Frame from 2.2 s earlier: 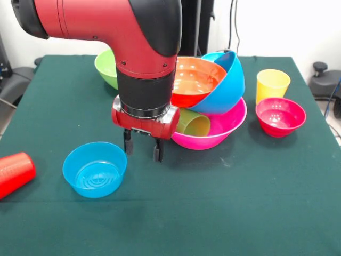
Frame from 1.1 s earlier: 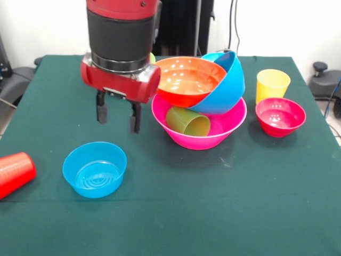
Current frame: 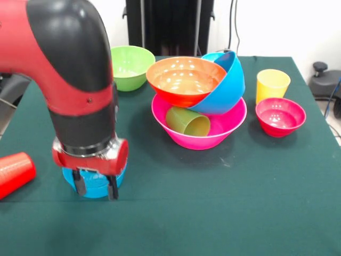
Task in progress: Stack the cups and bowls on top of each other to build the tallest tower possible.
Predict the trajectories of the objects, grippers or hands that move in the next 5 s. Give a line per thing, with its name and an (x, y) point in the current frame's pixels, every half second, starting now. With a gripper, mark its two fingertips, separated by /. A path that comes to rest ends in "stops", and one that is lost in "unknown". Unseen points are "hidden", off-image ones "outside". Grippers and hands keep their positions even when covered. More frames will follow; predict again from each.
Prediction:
translucent blue bowl: (95, 170) (95, 170) (95, 170) (95, 170) (95, 170) (96, 170) (102, 172) (110, 172) stops
gripper: (109, 197)/(86, 193) (122, 212)/(100, 209) (124, 203)/(102, 200) (120, 178)/(95, 175) (116, 163)/(91, 161) (107, 168)/(85, 166) (126, 175)/(106, 174) (132, 178)/(112, 177) (132, 171)/(112, 170) (137, 161)/(114, 161) (149, 164)/(127, 164)

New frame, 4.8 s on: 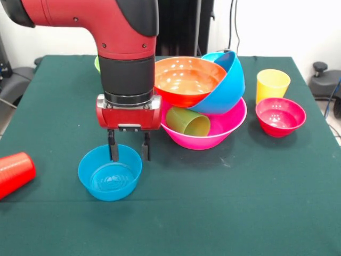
translucent blue bowl: (110, 172) (110, 172) (110, 174) (103, 163) (99, 127) (104, 62) (111, 12) (121, 0) (145, 0) (155, 5) (159, 19)
gripper: (144, 161)/(121, 161) (152, 172)/(131, 172) (148, 183)/(141, 183) (135, 178)/(135, 178) (134, 128)/(134, 128) (141, 63)/(141, 63) (143, 13)/(143, 13) (149, 0)/(149, 0) outside outside (193, 17)/(193, 17)

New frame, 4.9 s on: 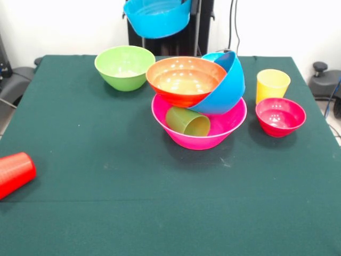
translucent blue bowl: (158, 15) (163, 35) (173, 47) (165, 74) (164, 93) stops
gripper: (192, 13)/(192, 13) (198, 37)/(198, 37) (205, 52)/(205, 52) (204, 55)/(185, 52) (200, 54)/(178, 50) (194, 53)/(173, 49) (180, 56)/(158, 51) (137, 62)/(115, 57) (101, 68)/(81, 63) (107, 73)/(87, 69) (120, 74)/(101, 71)

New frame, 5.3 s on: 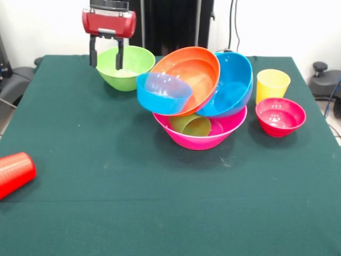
gripper: (118, 69)/(100, 66) (108, 64)/(91, 61) (121, 70)/(105, 69) (127, 75)/(110, 74) (133, 87)/(116, 87) (124, 91)/(107, 90) (107, 83)/(88, 82) (104, 74)/(85, 72) (90, 53)/(72, 51) (105, 59)/(88, 58) (131, 65)/(114, 65)

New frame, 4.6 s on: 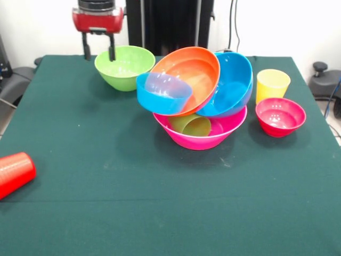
light green bowl: (125, 67) (125, 67) (126, 66) (127, 65) (128, 66) (128, 66) (128, 66) (128, 66) (133, 66) (137, 54) (138, 48)
gripper: (107, 59)/(89, 58) (132, 65)/(115, 66) (142, 87)/(126, 89) (143, 100)/(127, 102) (136, 89)/(120, 91) (111, 64)/(94, 63) (104, 56)/(87, 55) (105, 57)/(89, 56) (122, 59)/(107, 60) (131, 66)/(117, 67) (129, 64)/(117, 64)

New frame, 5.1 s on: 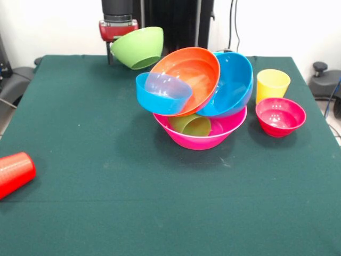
translucent blue bowl: (164, 93) (164, 93) (164, 93) (164, 93) (164, 93) (164, 93) (164, 93) (164, 93) (165, 92) (178, 80) (176, 90)
light green bowl: (138, 48) (136, 45) (118, 34) (114, 20) (121, 12) (139, 17) (178, 25) (190, 32) (172, 62) (128, 152) (124, 167)
gripper: (129, 63)/(117, 64) (121, 47)/(120, 47) (97, 28)/(97, 28) (93, 10)/(93, 10) outside outside (133, 10)/(133, 10) (157, 23)/(157, 23) (145, 27)/(142, 27) (151, 28)/(126, 25) (148, 28)/(124, 25)

